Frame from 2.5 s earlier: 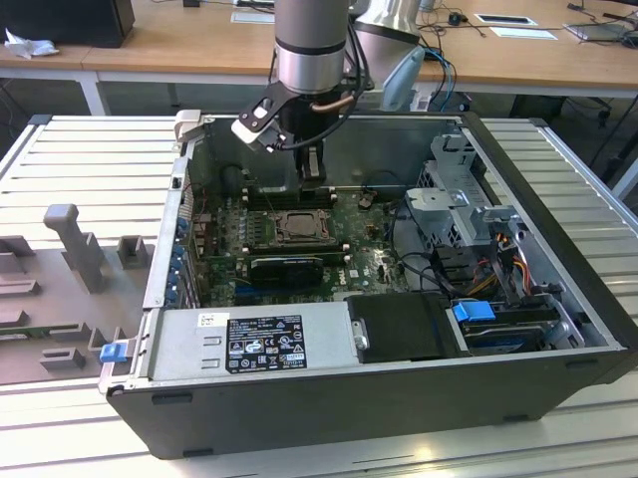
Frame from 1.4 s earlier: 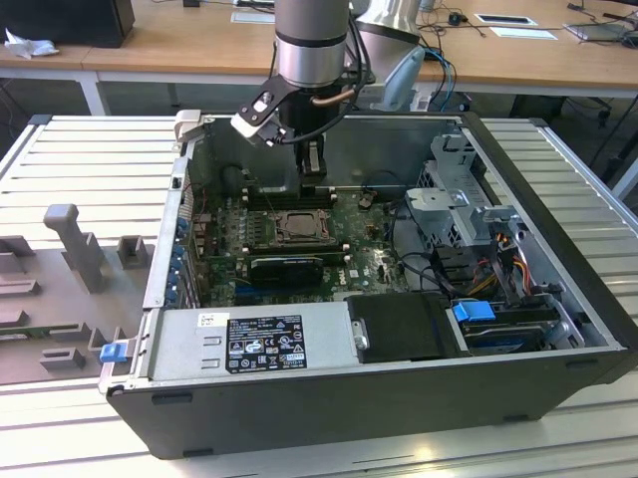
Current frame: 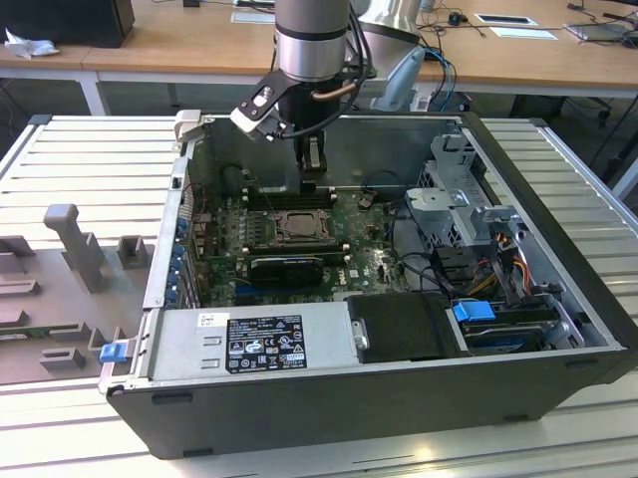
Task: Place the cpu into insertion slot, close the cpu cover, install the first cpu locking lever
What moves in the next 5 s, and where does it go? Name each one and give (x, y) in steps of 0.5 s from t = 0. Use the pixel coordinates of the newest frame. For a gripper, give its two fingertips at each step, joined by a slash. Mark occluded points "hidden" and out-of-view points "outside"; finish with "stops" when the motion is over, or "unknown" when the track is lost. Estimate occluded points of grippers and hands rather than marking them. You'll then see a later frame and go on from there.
gripper: (307, 194)/(307, 194) (307, 192)/(307, 192) (308, 190)/(308, 190) (308, 188)/(308, 188) (308, 188)/(308, 188) (308, 188)/(308, 188) (309, 188)/(309, 187) (309, 187)/(309, 187) (309, 187)/(309, 187) (309, 183)/(309, 183) (309, 178)/(309, 178)

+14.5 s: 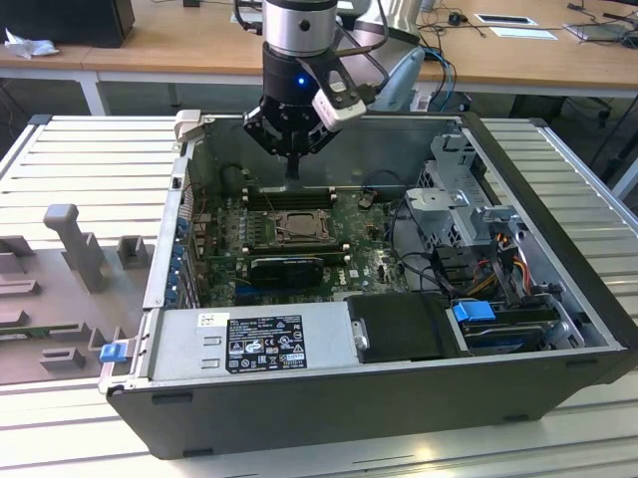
gripper: (293, 177)/(292, 177) (291, 178)/(291, 178) (289, 178)/(288, 178) (288, 178)/(287, 178) (285, 178)/(285, 178) (278, 178)/(278, 178) (275, 178)/(274, 178) (266, 179)/(266, 179) (259, 186)/(258, 186) stops

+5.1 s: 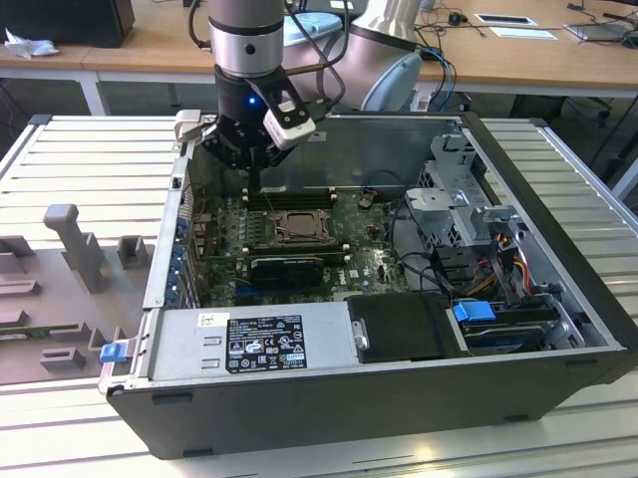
gripper: (255, 189)/(255, 189) (254, 189)/(254, 189) (254, 189)/(254, 189) (252, 190)/(251, 190) (251, 191)/(251, 191) (250, 190)/(250, 190) (251, 187)/(251, 187) (259, 187)/(259, 187) (262, 187)/(262, 187) (267, 187)/(266, 187) (269, 187)/(268, 187)

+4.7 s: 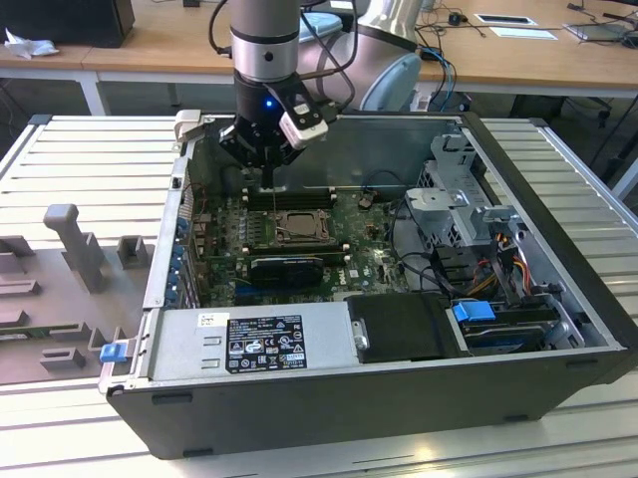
metal CPU locking lever: (274, 193) (275, 193) (276, 193) (277, 193) (290, 200) (295, 202) stops
gripper: (268, 187)/(267, 187) (269, 187)/(269, 187) (271, 187)/(271, 187) (272, 187)/(272, 187) (274, 187)/(274, 187) (278, 187)/(277, 187) (280, 187)/(279, 187) (281, 187)/(280, 187) (282, 188)/(282, 188) stops

